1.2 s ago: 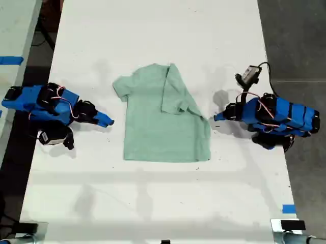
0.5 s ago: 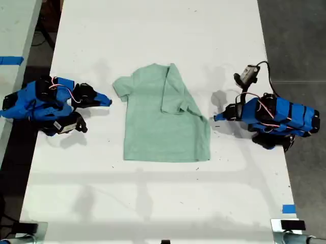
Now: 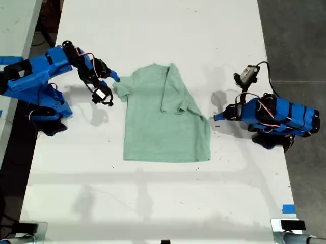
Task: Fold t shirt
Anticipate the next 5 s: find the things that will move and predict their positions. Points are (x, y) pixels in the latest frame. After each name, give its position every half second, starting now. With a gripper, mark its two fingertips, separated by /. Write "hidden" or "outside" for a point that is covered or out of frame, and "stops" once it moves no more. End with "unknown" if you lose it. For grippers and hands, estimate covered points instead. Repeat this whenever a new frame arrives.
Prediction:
robot's left gripper: (109, 83)/(117, 80) (112, 84)/(120, 81) (115, 78)/(123, 75) (117, 93)/(124, 91) (118, 85)/(118, 85) (153, 94)/(153, 94) (152, 104)/(163, 108) (118, 69)/(121, 67) (112, 100)/(112, 100) (108, 89)/(108, 88) (109, 91)/(109, 91)

